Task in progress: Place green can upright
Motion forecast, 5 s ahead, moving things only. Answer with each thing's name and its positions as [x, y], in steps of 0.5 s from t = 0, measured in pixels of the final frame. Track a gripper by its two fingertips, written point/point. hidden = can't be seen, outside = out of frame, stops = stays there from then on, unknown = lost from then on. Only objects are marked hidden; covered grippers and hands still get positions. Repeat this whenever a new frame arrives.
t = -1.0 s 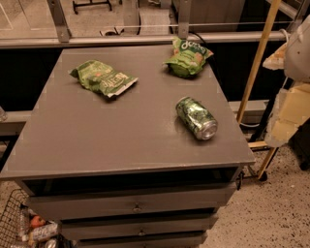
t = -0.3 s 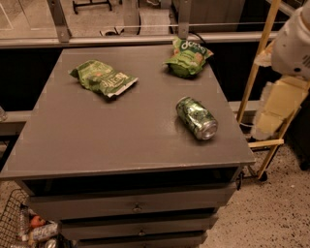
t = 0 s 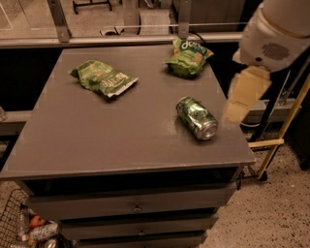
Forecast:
green soda can: [196, 118] [196, 118] [196, 118] [196, 118] [196, 118] [197, 118] [198, 116] [186, 107] [173, 99] [166, 91] [162, 85]
robot gripper: [226, 126]/[233, 59] [196, 120]/[216, 63] [179, 119]/[206, 74] [174, 119]/[209, 82] [170, 119]/[212, 90] [174, 122]/[210, 96] [180, 123]/[202, 108] [168, 113]/[186, 97] [155, 103]/[170, 86] [151, 94]/[162, 76] [149, 89]/[159, 69]

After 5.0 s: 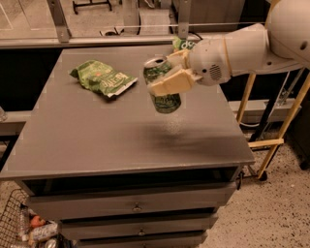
green soda can: [162, 85] [160, 85] [161, 89] [162, 94] [163, 100] [164, 105] [165, 107] [164, 107] [163, 107] stops
robot gripper: [149, 89]/[159, 69] [147, 91]/[158, 70] [149, 95]/[159, 74] [151, 100]/[160, 79] [153, 108]/[161, 85] [154, 111]/[163, 89] [155, 112]/[164, 90] [155, 112]/[163, 90] [154, 112]/[162, 90] [156, 127]/[163, 83] [170, 132]/[176, 75]

